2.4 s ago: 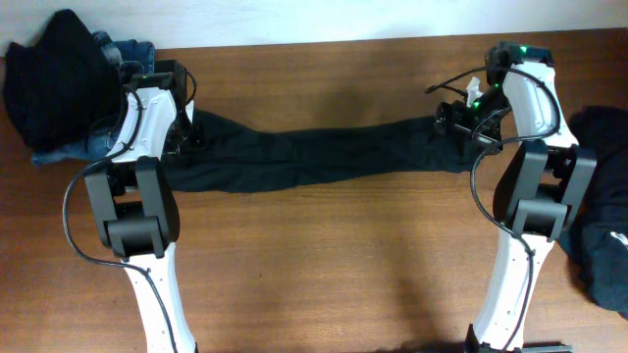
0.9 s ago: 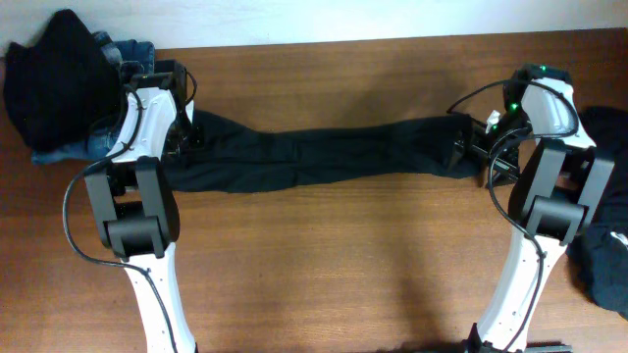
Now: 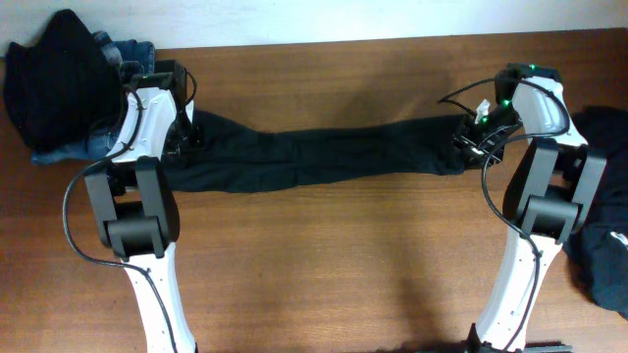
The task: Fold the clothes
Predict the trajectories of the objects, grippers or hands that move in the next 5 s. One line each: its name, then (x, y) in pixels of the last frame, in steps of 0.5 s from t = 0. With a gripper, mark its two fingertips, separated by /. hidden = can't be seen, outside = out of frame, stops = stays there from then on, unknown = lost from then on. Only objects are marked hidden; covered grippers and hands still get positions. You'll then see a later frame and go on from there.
black leggings with red-trimmed waistband: (301, 156) (304, 156) (305, 154) (305, 154) (305, 153) (303, 153) (303, 153) (303, 153) (304, 153) (313, 154) (326, 156)
robot's left gripper: (189, 159)/(189, 159) (189, 159)/(189, 159) (188, 159)/(188, 159) (186, 159)/(186, 159) (186, 159)/(187, 159) (165, 158)/(195, 158) (167, 158)/(204, 156) (172, 158)/(209, 156) stops
robot's right gripper: (444, 159)/(459, 168) (475, 164)/(475, 164) (480, 153)/(480, 153) (483, 146)/(499, 153) (503, 114)/(537, 128) (476, 91)/(513, 103) (418, 98)/(454, 100) (418, 124)/(453, 125) (430, 128)/(454, 128) (457, 139)/(457, 139) (486, 148)/(486, 149)

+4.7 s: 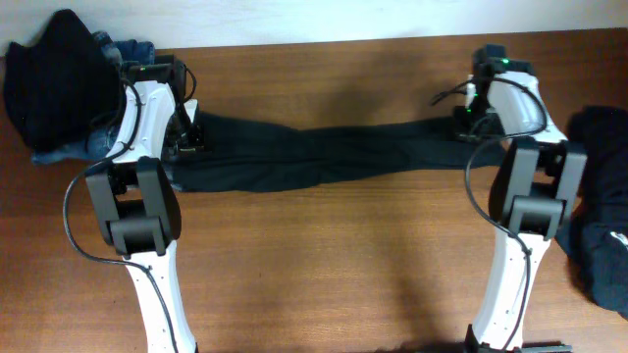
black leggings with red-trimmed waistband: (318, 155) (330, 157) (332, 157) (333, 158) (333, 158) (333, 158) (333, 158) (333, 158) (339, 158) (339, 158) (327, 159)
robot's left gripper: (172, 160)/(209, 158) (172, 160)/(210, 158) (153, 158)/(191, 155) (135, 133)/(182, 127) (148, 139)/(194, 131) stops
robot's right gripper: (472, 143)/(472, 143) (487, 150)/(488, 150) (490, 154)/(496, 155) (476, 150)/(519, 157) (505, 130)/(552, 142) (495, 153)/(534, 163) (494, 154)/(528, 165) (502, 160)/(513, 163) (514, 161)/(514, 162) (520, 151)/(521, 151) (472, 144)/(473, 144)

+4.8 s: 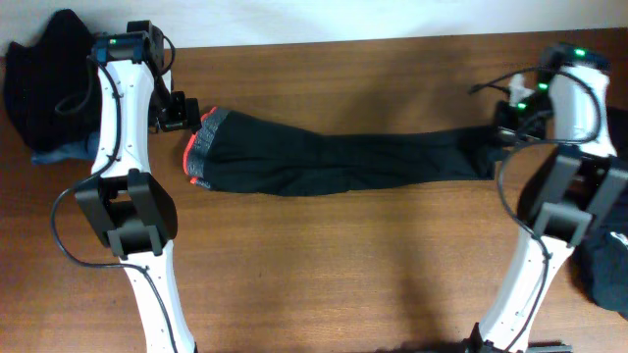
black leggings with red-trimmed waistband: (333, 159) (323, 159) (318, 159) (312, 158) (307, 158) stops
robot's right gripper: (491, 145)/(491, 145) (463, 145)/(464, 145) (427, 153)/(428, 153) (410, 156)/(411, 156) (390, 159)/(390, 159) (377, 159)/(387, 157) (374, 151)/(387, 148) (396, 136)/(397, 136) (383, 172)/(383, 172) (373, 173)/(373, 173) (370, 170)/(370, 170)

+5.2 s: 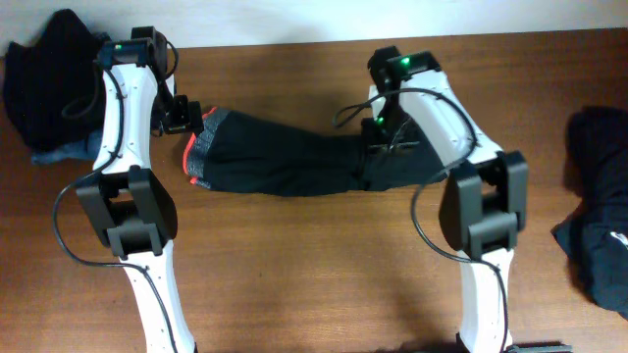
black leggings with red-trimmed waistband: (307, 158) (307, 158) (307, 158) (307, 158) (307, 158) (307, 158) (307, 158) (320, 158) (352, 158) (368, 157) (351, 155)
robot's right gripper: (372, 156)/(392, 154) (417, 141)/(460, 143) (420, 154)/(460, 153) (424, 148)/(458, 152) (415, 154)/(445, 160) (410, 154)/(439, 162) (417, 160)/(428, 164) (429, 165)/(429, 166) (478, 166)/(479, 166) (485, 144)/(487, 144) (418, 135)/(419, 135)

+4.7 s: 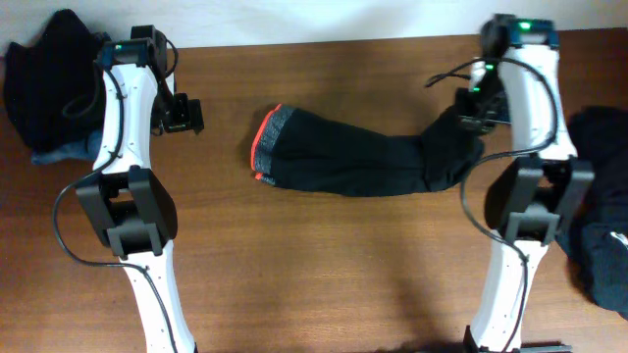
black leggings with red-trimmed waistband: (363, 156) (343, 154) (339, 154) stops
robot's right gripper: (462, 136)/(463, 137) (394, 133)/(396, 133) (374, 142)/(378, 141) (344, 163)/(363, 160) (336, 150)/(355, 148) (341, 166)/(341, 166) (356, 152)/(356, 152) (362, 147)/(363, 147) (341, 164)/(341, 164) (341, 157)/(364, 157) (369, 158)/(374, 158)

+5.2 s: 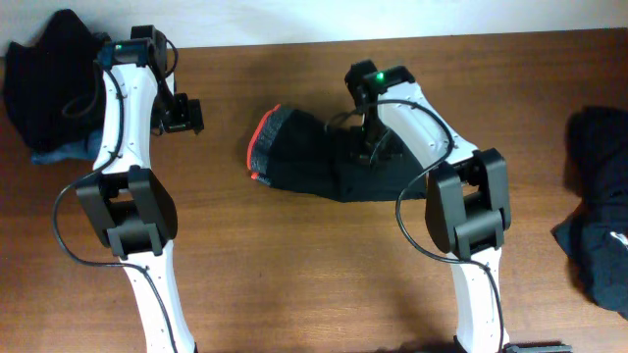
black leggings with red-trimmed waistband: (336, 158) (336, 158) (336, 158) (336, 158) (336, 158) (337, 158) (340, 159) (338, 161) (322, 162) (309, 161) (315, 162)
robot's left gripper: (152, 141)/(197, 132) (152, 141)/(197, 132) (166, 140)/(209, 129) (220, 157)/(254, 146) (246, 159)/(273, 147) (266, 160)/(294, 151) (280, 162)/(292, 159) (273, 170)/(273, 170) (255, 172)/(257, 172) (241, 159)/(242, 159) (258, 149)/(259, 148)
robot's right gripper: (368, 166)/(373, 166) (370, 170)/(381, 170) (366, 120)/(411, 123) (386, 116)/(431, 124) (385, 117)/(430, 124) (386, 117)/(431, 124) (386, 119)/(431, 126) (385, 142)/(428, 148) (414, 140)/(456, 150) (403, 160)/(443, 171) (395, 156)/(432, 169)

